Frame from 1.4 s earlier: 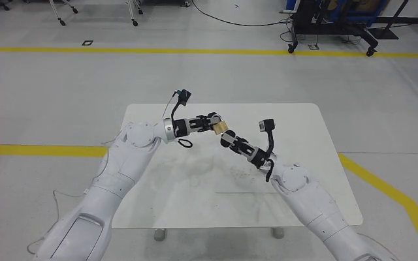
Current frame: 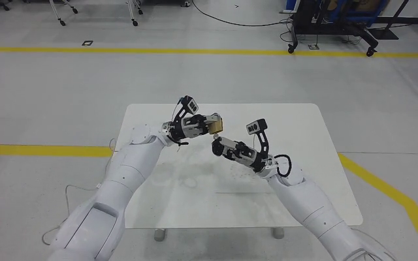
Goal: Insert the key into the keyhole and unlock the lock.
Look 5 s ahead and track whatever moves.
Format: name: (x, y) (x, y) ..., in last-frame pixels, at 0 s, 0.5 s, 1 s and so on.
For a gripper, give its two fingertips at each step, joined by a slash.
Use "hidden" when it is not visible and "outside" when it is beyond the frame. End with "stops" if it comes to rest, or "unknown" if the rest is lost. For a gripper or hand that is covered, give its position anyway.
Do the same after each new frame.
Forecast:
brass padlock: (216, 125) (216, 125) (216, 125) (216, 125) (215, 126) (215, 126) (216, 126) (216, 128) (221, 146) (225, 170) (222, 180)
small silver key: (216, 136) (217, 136) (217, 134) (216, 135) (214, 136) (212, 137) (215, 137) (217, 139) (224, 156) (231, 173) (229, 175)
robot's left gripper: (222, 118)/(221, 118) (222, 119)/(222, 119) (223, 120)/(223, 120) (224, 118)/(224, 118) (223, 117)/(223, 117) (223, 119)/(223, 119) (224, 119)/(224, 119) (225, 120)/(225, 120) (225, 128)/(225, 128) (225, 165)/(226, 164) (219, 167)/(242, 163)
robot's right gripper: (222, 139)/(213, 143) (219, 135)/(212, 140) (217, 133)/(216, 133) (215, 134)/(214, 134) (213, 137)/(211, 138) (212, 137)/(209, 139) (215, 135)/(214, 136) (219, 137)/(219, 137) (263, 147)/(248, 144) (299, 147)/(280, 140) (299, 147)/(280, 140)

